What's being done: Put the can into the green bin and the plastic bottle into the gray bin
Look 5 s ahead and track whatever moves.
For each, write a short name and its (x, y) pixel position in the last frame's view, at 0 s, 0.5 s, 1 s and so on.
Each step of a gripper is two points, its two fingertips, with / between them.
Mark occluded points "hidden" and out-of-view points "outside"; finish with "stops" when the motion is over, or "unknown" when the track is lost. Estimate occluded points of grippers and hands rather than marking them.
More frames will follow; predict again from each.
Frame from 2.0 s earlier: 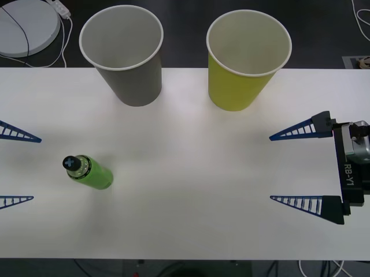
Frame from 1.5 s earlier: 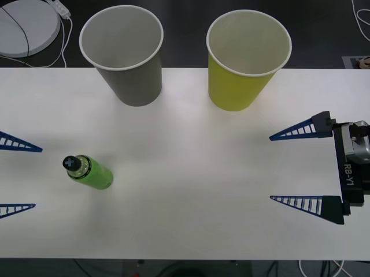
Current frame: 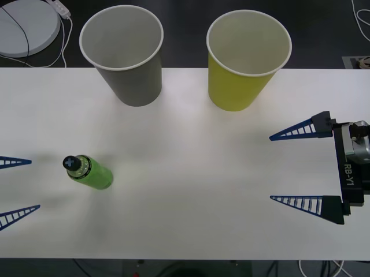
green plastic bottle with black cap: (89, 172) (89, 172) (89, 172) (89, 172) (89, 172) (89, 172) (89, 172) (89, 172) (87, 170) (86, 169) (81, 163)
robot's left gripper: (39, 206)/(32, 164) (49, 206)/(40, 167) (65, 200)/(54, 162) (76, 196)/(65, 159) (90, 188)/(77, 152) (101, 184)/(87, 148) (109, 183)/(95, 149) (108, 183)/(95, 150) (103, 171)/(99, 161) (103, 169)/(99, 159) (96, 163)/(92, 153)

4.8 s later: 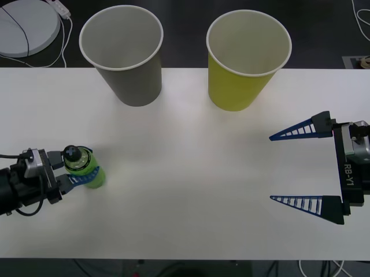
green plastic bottle with black cap: (84, 167) (77, 156) (70, 146) (60, 137) (43, 127) (29, 114) (18, 92) (26, 76) (41, 60) (48, 46) (53, 32)
robot's left gripper: (100, 164)/(96, 155) (91, 158)/(87, 148) (89, 141)/(84, 132) (81, 132)/(76, 124) (65, 124)/(59, 117) (51, 109)/(44, 103) (40, 89)/(31, 82) (52, 72)/(44, 64) (66, 57)/(59, 49) (74, 44)/(67, 36) (76, 30)/(69, 22)

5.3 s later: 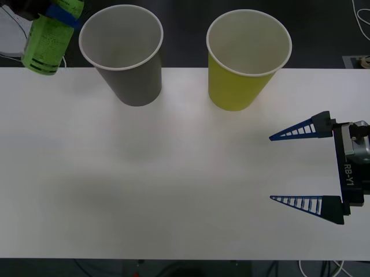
green plastic bottle with black cap: (55, 24) (60, 11) (68, 6) (87, 5) (106, 5) (124, 25) (141, 56) (124, 56) (131, 57) (133, 57) (135, 58)
robot's left gripper: (81, 23)/(73, 15) (87, 10)/(79, 2) outside outside outside outside outside outside (114, 11)/outside (99, 27)/(72, 8) (92, 41)/(66, 23)

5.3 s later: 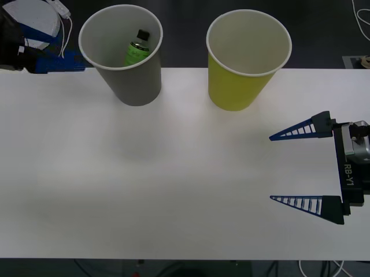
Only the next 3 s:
robot's left gripper: (82, 72)/(59, 47) (63, 118)/(48, 81) (43, 148)/(38, 102) (29, 170)/(32, 117) (25, 180)/(31, 124) (23, 189)/(30, 133) (31, 187)/(38, 132)

